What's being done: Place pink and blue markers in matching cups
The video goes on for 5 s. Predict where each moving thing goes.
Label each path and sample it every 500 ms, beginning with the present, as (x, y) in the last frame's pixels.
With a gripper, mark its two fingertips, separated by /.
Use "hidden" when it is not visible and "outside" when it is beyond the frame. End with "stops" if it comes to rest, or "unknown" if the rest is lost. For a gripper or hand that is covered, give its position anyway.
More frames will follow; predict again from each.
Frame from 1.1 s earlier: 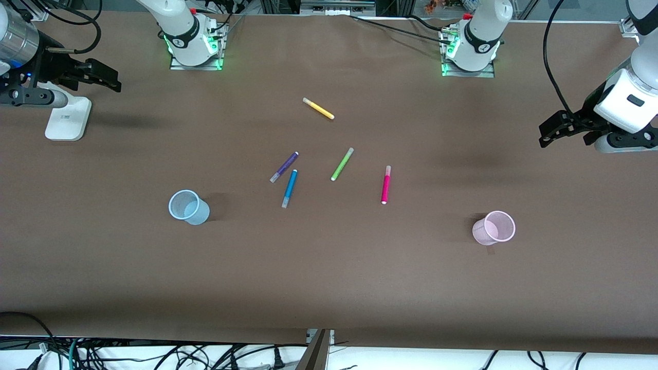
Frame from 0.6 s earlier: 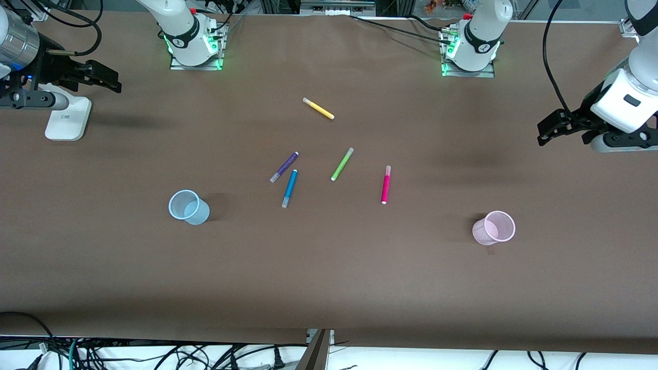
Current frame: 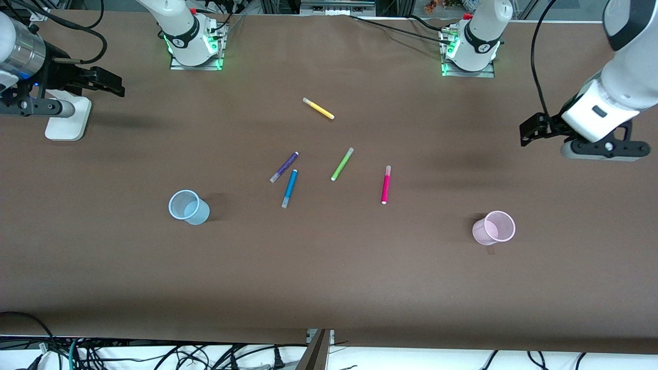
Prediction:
pink marker: (386, 185) (386, 185) (386, 185) (386, 185) (386, 185) (386, 185) (388, 183) (410, 176) (446, 177) (491, 187) (538, 199)
robot's left gripper: (522, 143)/(563, 145) (470, 152)/(506, 158) (411, 164)/(439, 175) (390, 166)/(415, 178) (377, 166)/(400, 176) (384, 170)/(397, 176) (388, 171)/(392, 173) (415, 163)/(419, 166) (456, 164)/(460, 168) (516, 180)/(519, 185) (555, 197)/(557, 203)
robot's right gripper: (83, 92)/(122, 93) (106, 111)/(144, 112) (172, 139)/(206, 146) (211, 163)/(242, 171) (239, 175)/(267, 181) (260, 185)/(287, 189) (271, 188)/(297, 192) (276, 192)/(300, 195) (276, 191)/(300, 195) (282, 193)/(294, 195) (281, 195)/(285, 196)

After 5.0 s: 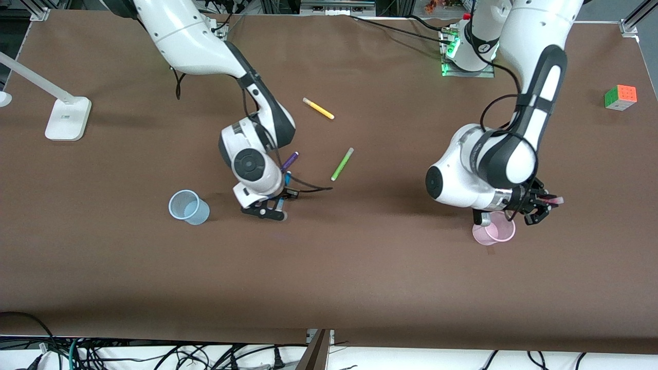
blue marker: (284, 191) (243, 188) (196, 188) (180, 192) (186, 192) (186, 192) (187, 196) (188, 200) stops
pink marker: (542, 200) (527, 214) (510, 222) (499, 226) stops
robot's left gripper: (555, 199)/(556, 205) (543, 214)/(544, 220) (528, 212)/(531, 225) (520, 200)/(533, 230) (511, 183)/(540, 205) (511, 179)/(549, 188) (557, 164)/(602, 169) (550, 142)/(592, 145) (541, 140)/(583, 143) stops
robot's right gripper: (279, 196)/(284, 197) (236, 194)/(242, 196) (193, 195)/(198, 197) (170, 197)/(173, 200) (185, 195)/(189, 197) (185, 194)/(189, 197) (176, 188)/(189, 199) (140, 166)/(157, 176) (72, 91)/(106, 100) (87, 86)/(126, 94) (84, 103)/(124, 106)

